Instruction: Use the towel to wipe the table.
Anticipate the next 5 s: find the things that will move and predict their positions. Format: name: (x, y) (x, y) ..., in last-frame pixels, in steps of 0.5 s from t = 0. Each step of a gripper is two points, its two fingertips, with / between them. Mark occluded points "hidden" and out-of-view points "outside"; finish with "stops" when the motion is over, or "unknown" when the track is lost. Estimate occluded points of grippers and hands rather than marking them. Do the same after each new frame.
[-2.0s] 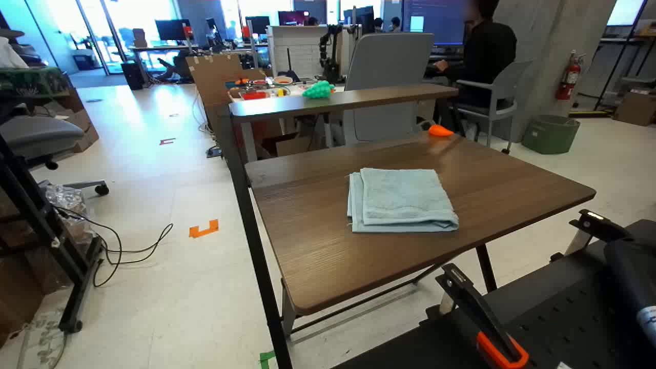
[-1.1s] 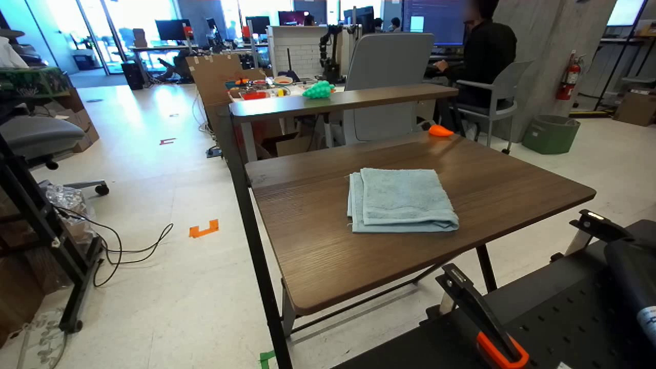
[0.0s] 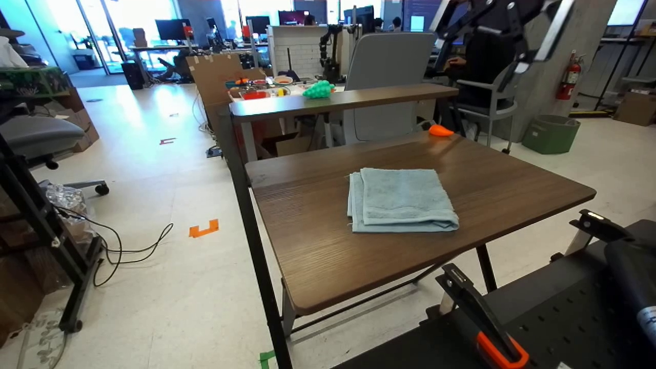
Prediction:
light blue folded towel: (401, 200) (401, 200) (401, 200) (401, 200) (401, 200) (401, 200) (400, 200) (399, 200) (397, 201) (416, 188) (437, 172)
gripper: (499, 92)/(441, 72) (441, 152)/(401, 132) (444, 154)/(404, 135) (447, 178)/(414, 160) (436, 183)/(404, 166) (431, 177)/(399, 165) (444, 174)/(413, 165) (433, 177)/(403, 165) (411, 221)/(377, 202) (402, 230)/(371, 206) (419, 208)/(399, 186)

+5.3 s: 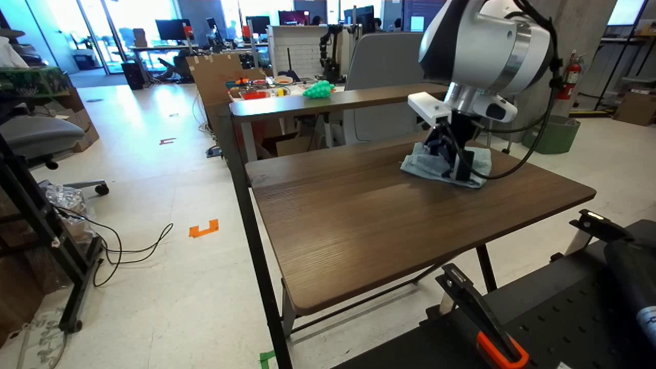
light blue folded towel: (449, 164) (469, 163) (528, 193) (538, 199) (535, 194) (531, 185) (504, 177) (467, 169) (463, 159) (457, 154) (431, 157)
gripper: (444, 190)/(429, 171) (466, 187)/(447, 170) (557, 216)/(508, 199) (594, 216)/(535, 199) (551, 213)/(508, 194) (543, 210)/(508, 191) (500, 193)/(473, 176) (468, 182)/(447, 167) (456, 178)/(443, 164) (450, 175)/(439, 159) (432, 170)/(424, 154)

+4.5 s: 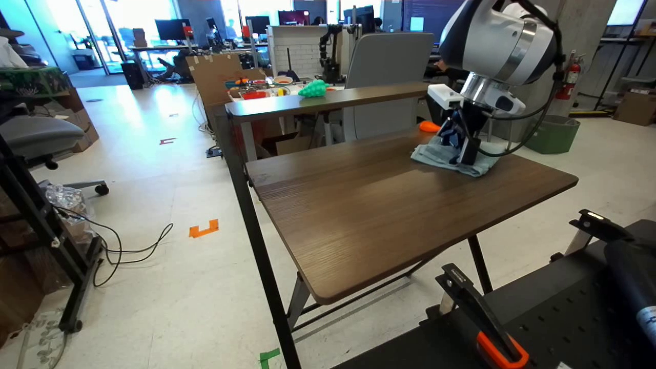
light blue folded towel: (459, 154) (433, 156) (406, 159) (388, 161) (388, 161) (388, 161) (388, 161) (385, 162) (378, 163) (372, 168) (359, 189)
gripper: (450, 175)/(439, 160) (432, 170)/(424, 154) (407, 169)/(400, 152) (332, 186)/(323, 162) (323, 183)/(311, 156) (362, 138)/(348, 112) (385, 136)/(374, 110) (411, 151)/(401, 126) (393, 178)/(387, 154) (391, 178)/(385, 155) (390, 192)/(382, 171)

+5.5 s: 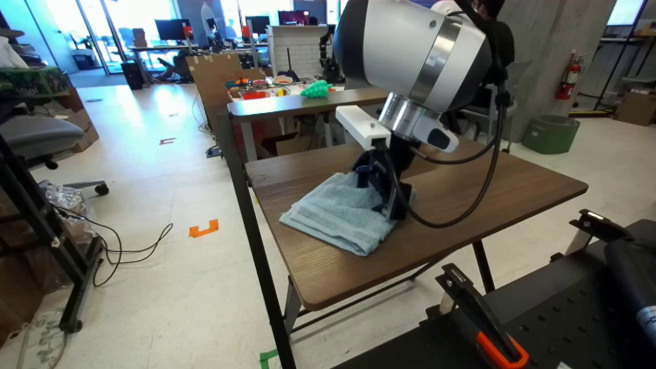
light blue folded towel: (345, 211) (342, 216) (339, 189) (347, 164) (398, 155) (440, 155) (440, 163) (453, 173) (467, 182) (474, 181) (466, 159)
gripper: (373, 228)/(355, 202) (371, 230)/(351, 203) (359, 182)/(354, 159) (360, 174)/(359, 153) (422, 157)/(420, 136) (464, 159)/(455, 137) (459, 172)/(440, 153) (482, 196)/(449, 180) (506, 192)/(475, 178) (506, 180)/(487, 165) (485, 165)/(483, 149)

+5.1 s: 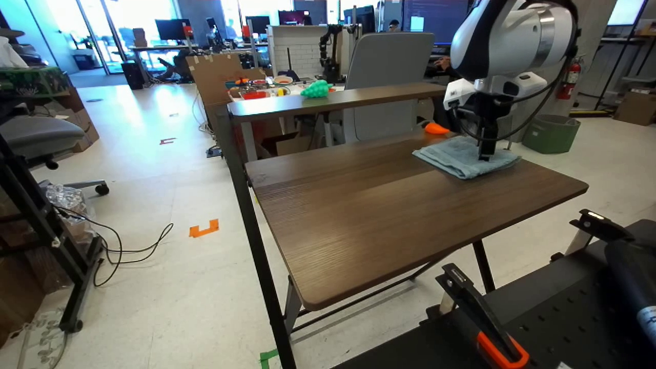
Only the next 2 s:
light blue folded towel: (465, 156) (417, 158) (343, 188) (335, 202) (330, 211)
gripper: (483, 165)/(481, 149) (431, 173)/(430, 157) (365, 202)/(359, 183) (361, 198)/(346, 175) (375, 144)/(358, 119)

